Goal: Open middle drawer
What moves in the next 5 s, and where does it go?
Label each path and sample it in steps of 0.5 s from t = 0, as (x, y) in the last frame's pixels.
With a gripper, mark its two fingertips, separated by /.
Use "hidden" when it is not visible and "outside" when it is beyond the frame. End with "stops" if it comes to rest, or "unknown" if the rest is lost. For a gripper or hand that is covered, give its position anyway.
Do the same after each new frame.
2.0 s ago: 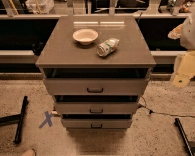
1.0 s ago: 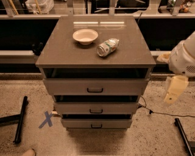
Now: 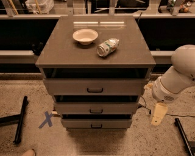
grey drawer with black handle: (96, 105) (96, 105) (96, 105) (96, 105) (96, 105) (96, 105) (96, 105) (96, 105) (96, 105) (96, 107) (96, 109)
robot gripper: (144, 87)/(154, 126) (141, 92)/(150, 130) (138, 97)/(146, 133) (135, 101)/(143, 135) (132, 102)/(140, 135) (129, 102)/(136, 134) (124, 100)/(130, 129) (120, 100)/(126, 128) (118, 99)/(122, 126) (118, 105)/(121, 121) (118, 112)/(119, 116)

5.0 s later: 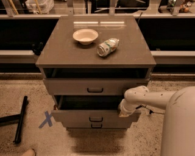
grey drawer with black handle: (96, 109) (96, 111) (96, 111) (96, 111) (96, 111) (96, 113) (96, 118) stops
robot gripper: (118, 112)/(119, 116) (119, 110)/(121, 122) (119, 101)/(125, 131) (117, 107)/(124, 136) (117, 112)/(123, 137) (118, 116)/(121, 134) (119, 126)/(121, 134) (119, 127)/(122, 135) stops

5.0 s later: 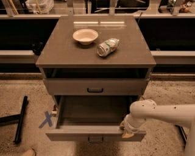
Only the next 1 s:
robot gripper: (120, 128)/(122, 137) (121, 126)/(127, 147) (121, 120)/(132, 155)

